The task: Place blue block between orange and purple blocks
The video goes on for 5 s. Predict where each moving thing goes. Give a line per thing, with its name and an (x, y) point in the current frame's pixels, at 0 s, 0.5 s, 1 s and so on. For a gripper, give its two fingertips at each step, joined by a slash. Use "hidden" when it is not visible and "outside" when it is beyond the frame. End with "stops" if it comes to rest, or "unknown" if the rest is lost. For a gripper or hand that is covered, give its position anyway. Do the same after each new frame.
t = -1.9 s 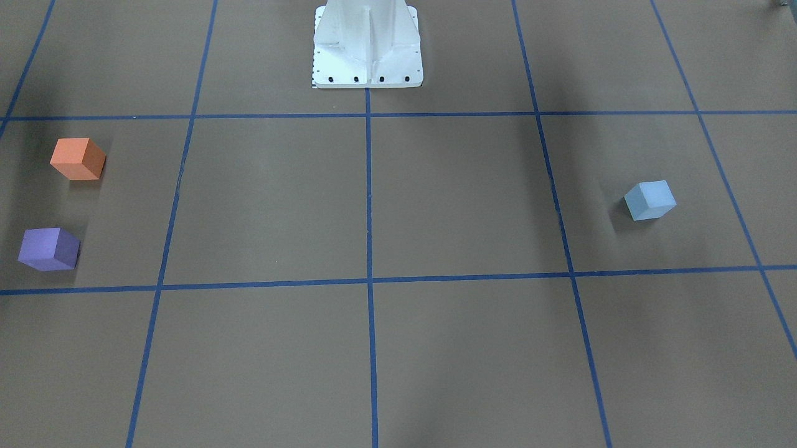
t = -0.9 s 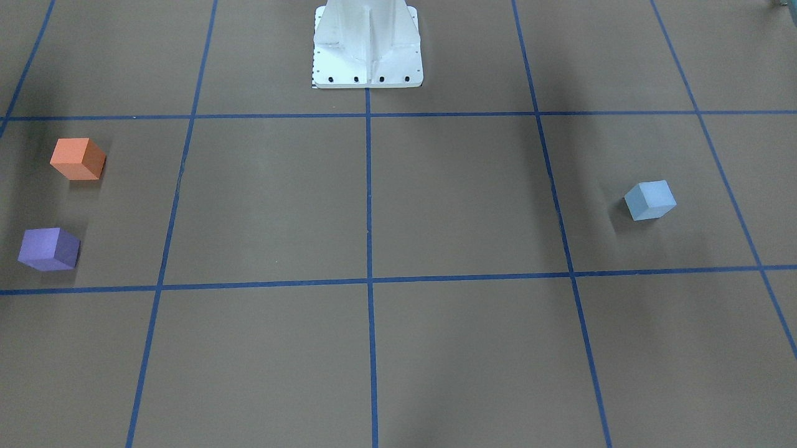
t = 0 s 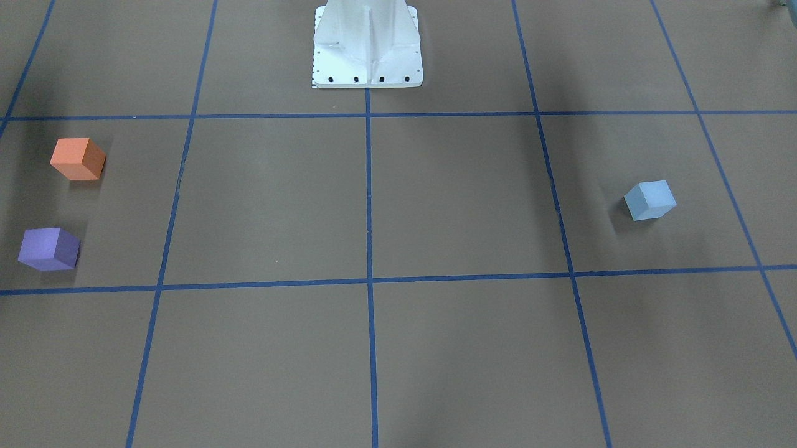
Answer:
light blue block: (650, 200) (650, 200) (650, 200) (650, 200) (650, 200) (647, 201) (626, 202) (605, 204) (545, 204) (439, 201) (360, 200)
robot's left gripper: outside outside/(774, 141) (739, 167)/(698, 170) (683, 184)/(643, 188) (681, 191)/(641, 196) (671, 191)/(633, 196) (666, 191)/(628, 195) (636, 194)/(611, 195) (547, 188)/(520, 188) (424, 183)/(397, 182) (366, 188)/(339, 187)

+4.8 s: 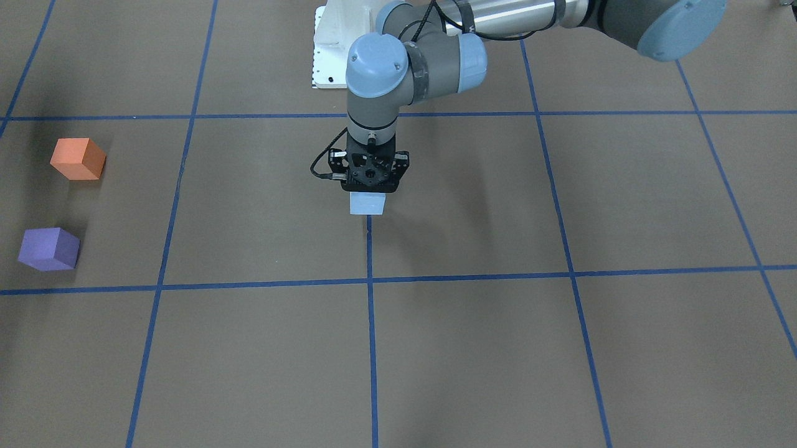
light blue block: (367, 199) (344, 202) (324, 204) stops
robot's left gripper: (382, 188)/(354, 187) (343, 192)/(316, 192) (340, 193)/(309, 194) (343, 190)/(299, 191) (409, 190)/(363, 190) (523, 174)/(478, 171) (543, 172)/(498, 168) stops
robot's right gripper: outside outside outside (62, 210)/(10, 221) (197, 217)/(145, 226) (299, 202)/(250, 209) (335, 197)/(288, 206) (350, 210)/(306, 221) (352, 211)/(309, 224) (355, 212)/(314, 229) (358, 213)/(321, 228)

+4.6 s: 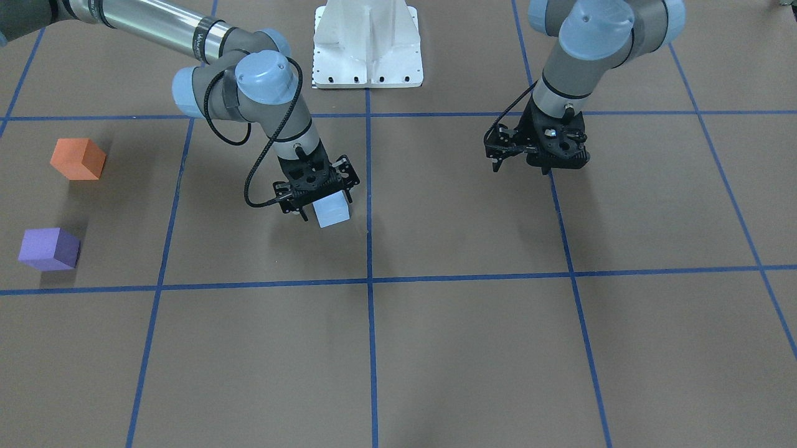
light blue block: (330, 205) (328, 206) (326, 207) (262, 207) (153, 207) (89, 197) (50, 186) (53, 190) (56, 193) (59, 197) (64, 198)
robot's right gripper: (357, 212)/(315, 230) (357, 213)/(321, 228) (351, 216)/(323, 227) (310, 217)/(278, 224) (176, 223)/(142, 220) (93, 212)/(61, 206) (67, 198)/(35, 193) (63, 204)/(32, 198) (64, 211)/(35, 207) (76, 209)/(46, 206) (80, 210)/(51, 208)

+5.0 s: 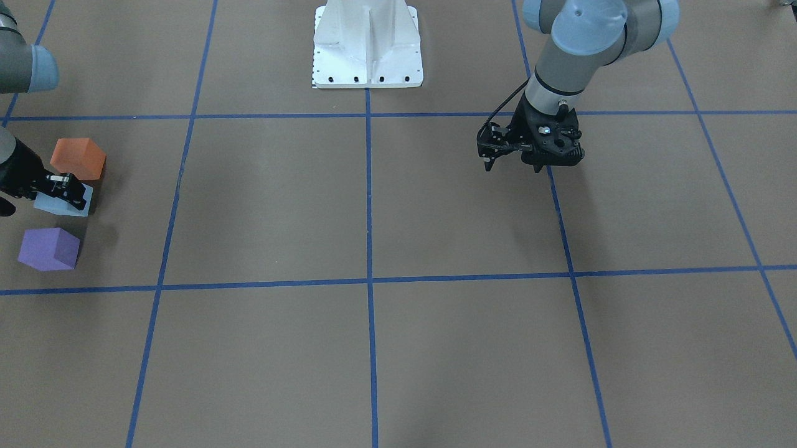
robot's left gripper: (534, 170)/(489, 168) (534, 170)/(489, 168) (535, 170)/(490, 169) (535, 170)/(490, 169) (534, 170)/(489, 168) (536, 169)/(491, 167) (586, 165)/(539, 160) (703, 170)/(653, 160) (792, 182)/(742, 168) outside/(747, 170) outside/(793, 176)
robot's right gripper: (80, 210)/(51, 208) (79, 212)/(50, 210) (80, 213)/(51, 211) (82, 212)/(49, 210) (86, 211)/(41, 209) (70, 198)/(24, 197) (8, 196)/outside outside outside outside outside

